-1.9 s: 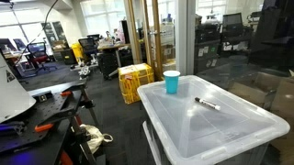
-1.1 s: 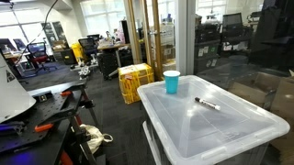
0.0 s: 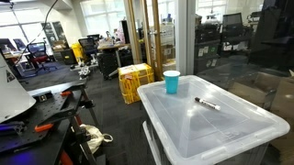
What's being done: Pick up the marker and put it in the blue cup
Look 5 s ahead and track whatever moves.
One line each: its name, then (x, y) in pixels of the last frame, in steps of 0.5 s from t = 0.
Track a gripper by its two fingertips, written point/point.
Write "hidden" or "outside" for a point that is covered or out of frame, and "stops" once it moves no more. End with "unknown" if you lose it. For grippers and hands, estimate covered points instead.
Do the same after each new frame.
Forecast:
gripper: outside (153, 7)/(152, 1) (154, 7)/outside (167, 15)/(170, 3) (174, 29)/(178, 16) (186, 36)/(190, 22) (192, 52)/(196, 38) (199, 63)/(203, 50) (202, 74)/(207, 60) (199, 78)/(207, 66) (201, 83)/(209, 72)

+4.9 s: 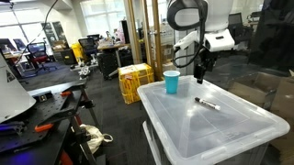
white marker with black cap: (207, 104) (207, 104) (207, 104) (207, 104) (207, 104) (207, 104) (207, 104) (207, 104) (208, 104) (212, 103) (218, 102)
gripper: (201, 83)/(209, 72) (201, 84)/(210, 73) (200, 90)/(211, 80) (201, 94)/(212, 85) (202, 100)/(212, 92) (203, 104)/(212, 96) (203, 105)/(210, 99) (204, 106)/(208, 102) (206, 105)/(208, 103) (210, 104)/(212, 103) (216, 104)/(219, 102)

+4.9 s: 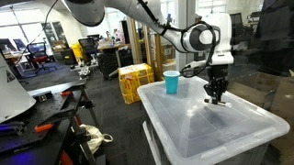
white marker with black cap: (218, 103) (222, 101) (221, 97) (220, 93) (220, 90) (218, 85) (218, 81) (217, 81) (215, 76) (211, 68) (207, 63)
gripper: (215, 104)/(218, 103) (220, 101)/(222, 100) (220, 98)/(224, 97) (217, 94)/(220, 94) (216, 91)/(220, 91) (214, 87)/(219, 88) (215, 83)/(219, 83) (214, 84)/(219, 84) (212, 79)/(216, 79) (209, 70)/(213, 70) (204, 66)/(207, 66)

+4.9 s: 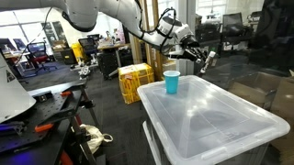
white marker with black cap: (208, 63) (200, 62) (193, 61) (188, 59) (186, 58) (184, 57) (184, 59) (182, 60) (179, 61) (177, 62) (175, 64)
gripper: (205, 66)/(208, 66) (198, 65)/(201, 65) (191, 62)/(194, 63) (186, 60)/(189, 61) (185, 59)/(187, 59) (183, 58)/(185, 58) (183, 59)/(185, 60) (181, 61)/(183, 62) (178, 61)/(179, 61) (177, 62)/(178, 63) (175, 65)/(176, 65)

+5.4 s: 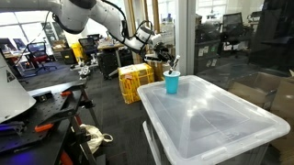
gripper: (173, 65)/(175, 66) (170, 64)/(178, 64) (167, 60)/(178, 60) (166, 58)/(178, 56) (172, 58)/(184, 55) (175, 59)/(187, 54) (177, 57)/(188, 50) (182, 54)/(191, 47) (185, 56)/(192, 49) (186, 57)/(190, 50) (181, 61)/(179, 56)

